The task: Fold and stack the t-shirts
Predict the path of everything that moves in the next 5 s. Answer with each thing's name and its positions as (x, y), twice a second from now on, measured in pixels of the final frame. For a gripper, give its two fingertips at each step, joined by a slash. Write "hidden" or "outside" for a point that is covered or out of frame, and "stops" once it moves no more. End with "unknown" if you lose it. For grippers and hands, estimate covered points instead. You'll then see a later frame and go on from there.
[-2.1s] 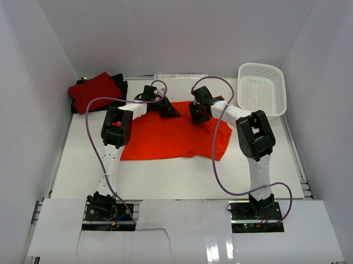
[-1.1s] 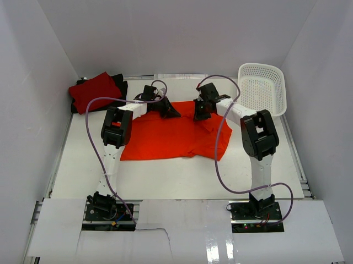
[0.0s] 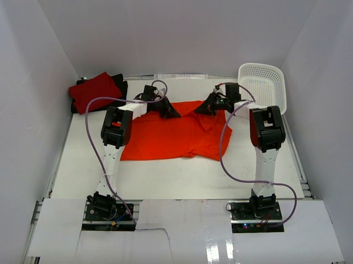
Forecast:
robot's left gripper: (180, 117)/(180, 117) (180, 117)/(180, 117) (180, 117)/(180, 117) (180, 117)/(180, 117) (179, 118)/(179, 118) (179, 118)/(179, 118) (179, 118)/(179, 118) (179, 117)/(179, 117) (178, 116)/(178, 116) (174, 117)/(174, 117) (153, 104)/(153, 104)
robot's right gripper: (194, 111)/(194, 111) (192, 124)/(192, 124) (192, 126)/(197, 129) (206, 118)/(213, 119) (209, 136)/(214, 137) (206, 133)/(211, 134) (208, 130)/(208, 130) (216, 130)/(216, 130) (214, 118)/(222, 120) (213, 106)/(213, 106) (217, 106)/(217, 106)

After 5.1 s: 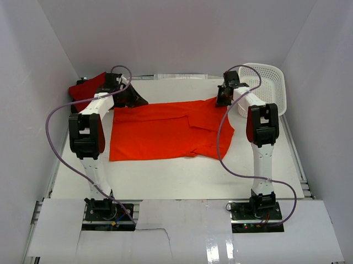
orange t-shirt: (174, 130) (181, 128) (181, 128) (181, 128) (181, 129) (181, 129) (181, 130) (179, 128) (177, 127) stops
robot's left gripper: (148, 103)/(148, 103) (136, 116)/(136, 116) (118, 110)/(119, 110) (119, 119)/(120, 119) (123, 107)/(125, 106) (128, 105)/(129, 105) (129, 108)/(129, 108) (124, 109)/(124, 109) (117, 111)/(119, 110) (110, 104)/(115, 100) (181, 134)/(182, 133)
robot's right gripper: (217, 106)/(217, 106) (223, 104)/(224, 104) (196, 102)/(202, 103) (182, 111)/(182, 111) (183, 113)/(183, 113) (184, 115)/(184, 115) (184, 115)/(185, 115) (187, 109)/(189, 109) (194, 107)/(200, 107) (213, 134)/(226, 134) (223, 151)/(236, 158)

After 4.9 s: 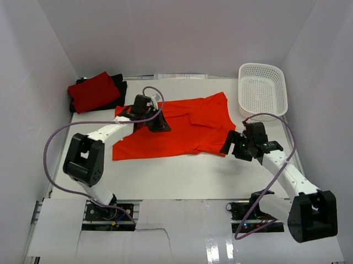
robot's left gripper: (169, 129)/(170, 129) (193, 133)/(194, 133) (192, 140)/(193, 140) (192, 145)/(192, 145) stops
robot's right gripper: (221, 151)/(235, 156) (220, 151)/(231, 159) (215, 147)/(224, 153) (218, 152)/(219, 153) (215, 133)/(215, 133) (212, 109)/(214, 112) (212, 117)/(222, 118) (217, 150)/(228, 153) (213, 151)/(222, 154) (216, 149)/(216, 149) (200, 106)/(205, 108)

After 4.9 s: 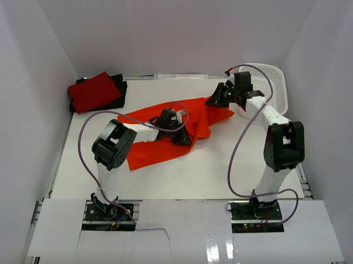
orange t-shirt: (171, 129) (171, 129) (171, 129) (171, 129) (171, 129) (171, 129) (171, 129) (174, 132) (179, 136) (177, 133) (174, 130)
robot's left gripper: (193, 145)/(193, 145) (192, 145)/(193, 145) (193, 146)/(193, 146) (192, 147)/(192, 147) (192, 147)/(192, 147) (192, 147)/(192, 147) (192, 147)/(192, 147) (191, 147)/(192, 147) (189, 147)/(189, 147) (184, 145)/(184, 145) (171, 128)/(172, 128)
robot's right gripper: (206, 104)/(206, 105) (201, 113)/(212, 116) (211, 115)/(215, 116) (212, 117)/(217, 118) (213, 119)/(218, 120) (213, 122)/(217, 124) (213, 122)/(213, 122) (218, 125)/(218, 125) (224, 147)/(224, 147) (220, 143)/(220, 143) (214, 128)/(216, 129)

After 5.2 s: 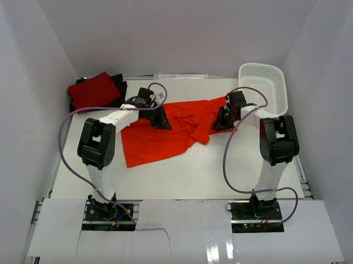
orange t-shirt: (173, 129) (173, 129) (173, 129) (173, 129) (173, 129) (176, 130) (179, 131) stops
robot's left gripper: (171, 129)/(172, 129) (171, 131)/(171, 131) (171, 132)/(171, 132) (170, 133)/(171, 133) (169, 133)/(170, 133) (134, 133)/(141, 129) (125, 164)/(131, 157) (122, 170)/(128, 161) (125, 173)/(130, 166) (127, 168)/(130, 164) (129, 162)/(129, 162)
robot's right gripper: (214, 129)/(217, 130) (214, 129)/(218, 130) (215, 130)/(218, 131) (215, 129)/(217, 130) (216, 128)/(216, 128) (225, 146)/(225, 146) (227, 156)/(227, 156) stops

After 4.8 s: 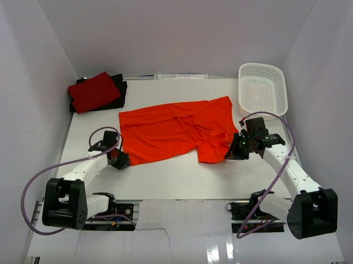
orange t-shirt: (179, 131) (181, 131) (183, 136) (181, 137) (181, 135) (180, 131) (180, 128) (178, 127) (176, 126) stops
robot's left gripper: (129, 164)/(129, 164) (125, 152)/(125, 152) (118, 154)/(118, 154) (117, 154)/(117, 154) (117, 147)/(117, 147) (118, 146)/(118, 146) (117, 137)/(117, 137) (113, 134)/(113, 134) (113, 131)/(113, 131) (112, 123)/(112, 123) (114, 122)/(114, 122)
robot's right gripper: (225, 157)/(225, 157) (227, 162)/(227, 162) (228, 179)/(228, 179) (226, 162)/(226, 162) (224, 145)/(224, 145) (220, 124)/(220, 124) (218, 112)/(218, 112) (218, 106)/(218, 106) (216, 105)/(216, 105) (215, 104)/(215, 104) (215, 98)/(215, 98)

